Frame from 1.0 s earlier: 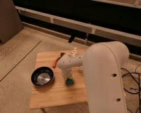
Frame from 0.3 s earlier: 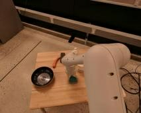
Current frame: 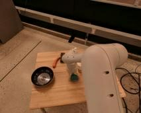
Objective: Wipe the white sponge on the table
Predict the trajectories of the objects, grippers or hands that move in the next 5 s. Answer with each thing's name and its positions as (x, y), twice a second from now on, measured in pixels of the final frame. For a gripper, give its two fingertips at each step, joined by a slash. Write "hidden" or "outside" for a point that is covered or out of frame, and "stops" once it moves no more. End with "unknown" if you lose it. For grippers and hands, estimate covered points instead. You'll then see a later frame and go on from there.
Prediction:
green and white sponge: (74, 77) (74, 73) (70, 70) (64, 70) (59, 70) (59, 72) (63, 75) (65, 76) stops
robot's right gripper: (73, 77)/(74, 77) (72, 74)/(73, 74) (68, 71)/(69, 71) (62, 70)/(63, 69) (57, 71)/(57, 71) (56, 73)/(57, 73) (63, 75)/(64, 75) (63, 75)/(67, 75) (63, 75)/(67, 75) (63, 75)/(67, 75) (64, 75)/(66, 75)

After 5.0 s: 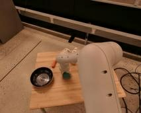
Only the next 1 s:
robot's right gripper: (64, 75)/(66, 75) (60, 76)/(69, 74) (58, 76)/(71, 74)

